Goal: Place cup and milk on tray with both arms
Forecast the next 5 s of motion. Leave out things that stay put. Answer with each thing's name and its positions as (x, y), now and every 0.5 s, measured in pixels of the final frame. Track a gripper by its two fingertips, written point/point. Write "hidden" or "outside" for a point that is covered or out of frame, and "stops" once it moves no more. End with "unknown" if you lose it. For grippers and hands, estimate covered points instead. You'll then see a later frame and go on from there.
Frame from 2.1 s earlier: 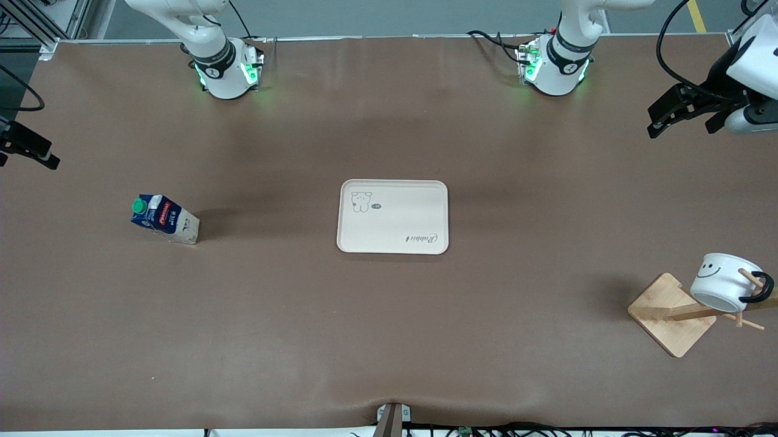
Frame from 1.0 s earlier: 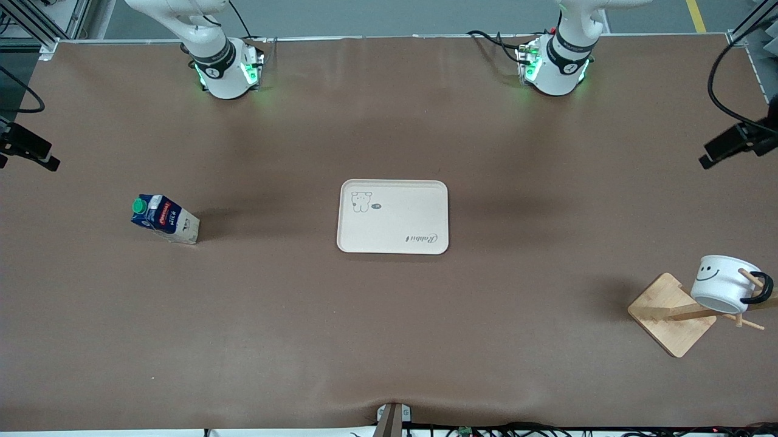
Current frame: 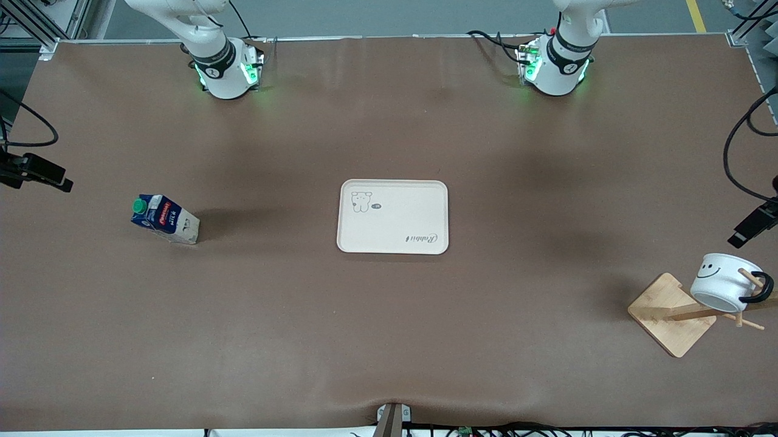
white smiley mug: (728, 283) (728, 283) (728, 284) (728, 285) (728, 285) (724, 284) (717, 283) (690, 278) (647, 267) (578, 247) (501, 229)
robot's left gripper: (734, 244)/(762, 227) (715, 254)/(740, 239) (706, 268)/(731, 255) (703, 274)/(724, 266) (702, 273)/(720, 266) (699, 273)/(704, 271) (690, 274)/(693, 274) (664, 267)/(667, 267) (624, 253)/(627, 253) (561, 231)/(563, 230) (488, 213)/(491, 212)
robot's right gripper: (22, 184)/(68, 188) (33, 195)/(78, 199) (41, 205)/(86, 208) (59, 213)/(103, 214) (68, 216)/(111, 218) (77, 222)/(119, 223) (89, 226)/(129, 228) (108, 221)/(145, 223) (121, 222)/(156, 226) (132, 212)/(165, 216) (144, 209)/(163, 211)

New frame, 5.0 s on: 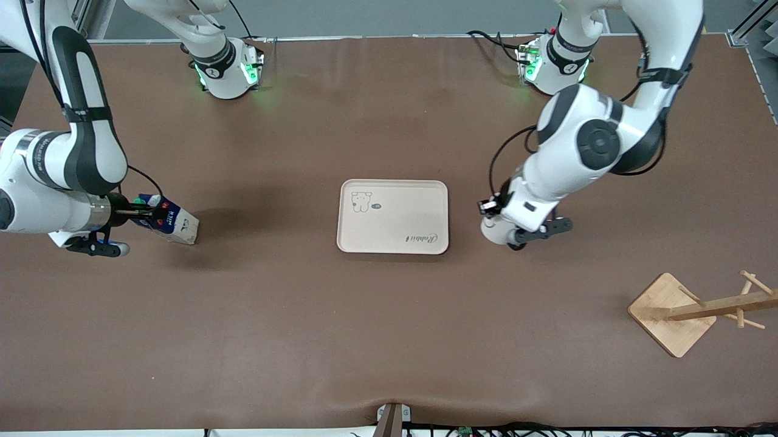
white smiley mug: (501, 229) (458, 214) (432, 204) (430, 202) (429, 201) stops
blue and white milk carton: (165, 220) (149, 230) (132, 245) (136, 253) (168, 251) (246, 232) (324, 213) (344, 209) (348, 209) stops
robot's left gripper: (488, 213)/(491, 212) (445, 196)/(448, 196) (416, 188)/(418, 187) (413, 190)/(415, 189) (408, 198)/(425, 192) (418, 212)/(451, 199) (506, 227)/(546, 211) (578, 206)/(627, 192) (615, 168)/(670, 160) (648, 141)/(701, 136) (651, 131)/(704, 126)
robot's right gripper: (144, 209)/(163, 211) (126, 218)/(146, 221) (108, 230)/(129, 232) (102, 242)/(124, 243) (133, 240)/(156, 241) (209, 223)/(231, 224) (309, 197)/(330, 199) (338, 190)/(358, 191) (340, 192)/(364, 193) (336, 190)/(371, 190) (286, 193)/(325, 197)

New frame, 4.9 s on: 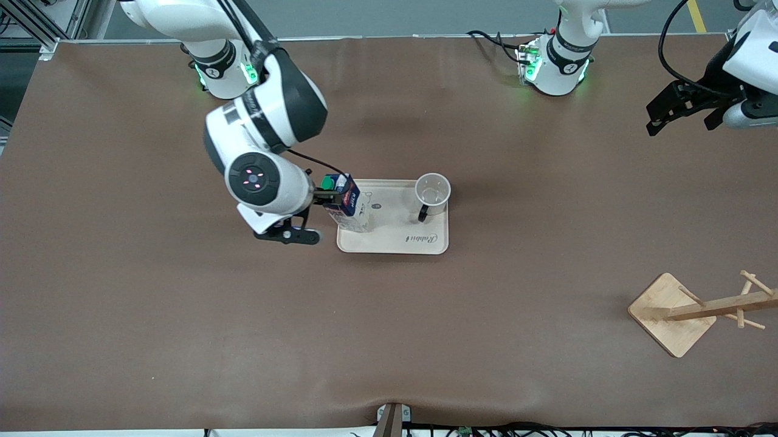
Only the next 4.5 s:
robot's left gripper: (651, 132)/(704, 126) (653, 135)/(705, 130) (654, 136)/(706, 130) (655, 136)/(707, 131) (657, 136)/(709, 131) stops
robot's right gripper: (291, 194)/(330, 198) (273, 182)/(315, 186) (176, 182)/(220, 194) (100, 146)/(153, 162) (37, 163)/(86, 174) (40, 175)/(83, 180) (47, 155)/(91, 158) (39, 154)/(83, 162) (27, 159)/(74, 165) (26, 160)/(73, 166)

